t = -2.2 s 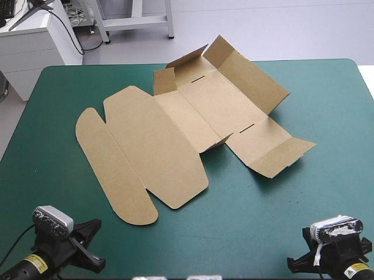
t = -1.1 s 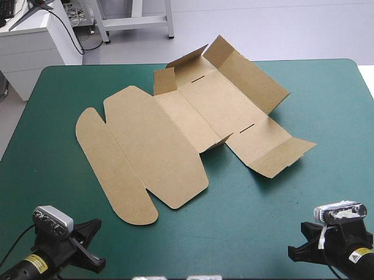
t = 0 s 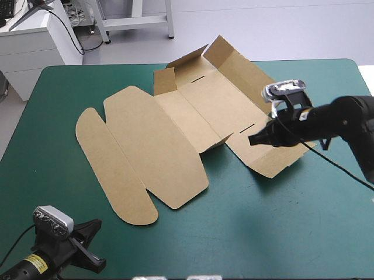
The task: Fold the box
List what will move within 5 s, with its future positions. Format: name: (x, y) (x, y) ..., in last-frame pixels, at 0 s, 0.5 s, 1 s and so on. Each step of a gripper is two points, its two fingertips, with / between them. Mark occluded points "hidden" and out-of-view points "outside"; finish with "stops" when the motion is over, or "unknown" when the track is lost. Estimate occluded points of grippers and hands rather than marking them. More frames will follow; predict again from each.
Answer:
brown cardboard box: (185, 129) (185, 129) (185, 129) (185, 129) (185, 129) (185, 129) (185, 129) (185, 130) (186, 131) (189, 133) (192, 136)
right gripper: (266, 125)/(269, 123) (246, 124)/(249, 117) (225, 122)/(228, 111) (219, 128)/(217, 116) (224, 139)/(213, 127) (225, 145)/(211, 135) (221, 144)/(213, 137) (221, 144)/(214, 139) (222, 144)/(219, 142) (228, 142)/(225, 141) (233, 141)/(231, 139)

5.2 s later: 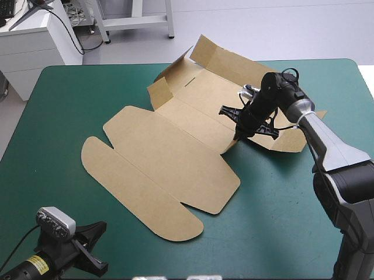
brown cardboard box: (193, 137) (202, 140) (215, 150) (227, 169) (221, 177) (192, 181) stops
right gripper: (236, 140)/(234, 139) (245, 140)/(243, 139) (259, 139)/(257, 139) (264, 139)/(263, 140) (248, 138)/(247, 139) (197, 134)/(196, 136) (192, 132)/(192, 135) (190, 131)/(190, 134) (190, 121)/(190, 130) (191, 111)/(191, 127) (192, 101)/(192, 123)

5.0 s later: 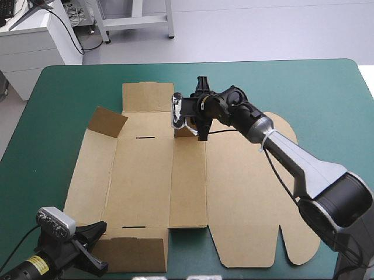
left gripper: (103, 221)/(106, 224) (103, 221)/(106, 224) (103, 221)/(106, 224) (103, 221)/(106, 224) (106, 211)/(110, 214) (101, 157)/(104, 161) (64, 139)/(66, 144) (39, 137)/(41, 143) (41, 141)/(44, 148) (45, 147)/(50, 158) (65, 172)/(66, 177)
right gripper: (192, 100)/(192, 123) (275, 116)/(274, 125) (357, 131)/(356, 126) (342, 203)/(344, 193) (320, 240)/(327, 228) (309, 240)/(315, 225) stops

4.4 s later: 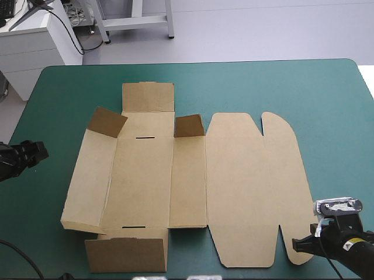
brown cardboard box: (191, 180) (191, 180) (191, 180) (191, 180) (191, 180) (192, 180) (194, 183) (196, 188) (199, 183) (214, 175) (232, 177)
left gripper: (43, 144)/(48, 155) (62, 168)/(64, 174) (80, 184)/(77, 188) (94, 192)/(88, 196) (103, 191)/(95, 196) (101, 187)/(96, 195) (99, 185)/(98, 192) (108, 166)/(107, 167) (129, 125)/(129, 124) (168, 108)/(168, 106) (198, 107)/(198, 105)

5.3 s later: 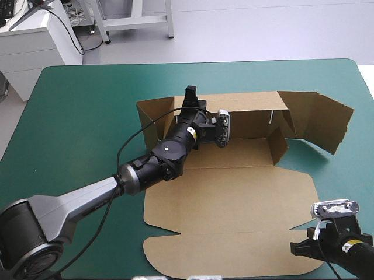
brown cardboard box: (237, 177) (244, 178) (247, 178) (248, 179) (248, 179) (248, 179) (248, 180) (247, 180) (244, 181) stops
left gripper: (204, 108)/(204, 106) (211, 112)/(211, 109) (214, 113)/(214, 111) (217, 114)/(217, 112) (217, 115)/(217, 113) stops
right gripper: (304, 244)/(309, 230) (302, 243)/(307, 229) (291, 234)/(293, 226) (288, 225)/(288, 220) (305, 159)/(306, 154) (315, 120)/(316, 116) (318, 102)/(319, 99) (311, 109)/(312, 106) (310, 128)/(311, 124) (310, 144)/(310, 141) (306, 156)/(306, 153)

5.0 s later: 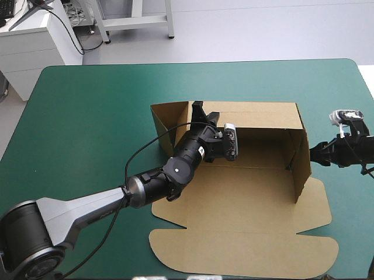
brown cardboard box: (241, 181) (241, 181) (240, 182) (239, 183) (240, 182) (242, 182) (244, 183) (244, 182) (246, 183) (239, 188) (228, 194)
left gripper: (217, 118)/(217, 116) (217, 118)/(217, 116) (217, 118)/(217, 116) (217, 118)/(217, 115) (216, 117)/(216, 115) (218, 118)/(218, 115) (219, 118)/(219, 116) (217, 120)/(217, 114) (221, 128)/(219, 112) (194, 118)/(189, 93) (151, 97)/(143, 69)
right gripper: (306, 157)/(306, 153) (294, 158)/(294, 155) (285, 152)/(285, 148) (282, 140)/(282, 136) (279, 140)/(279, 137) (283, 136)/(283, 132) (286, 132)/(286, 128) (285, 131)/(285, 127) (283, 129)/(283, 126) (273, 129)/(274, 126) (261, 130)/(262, 127)

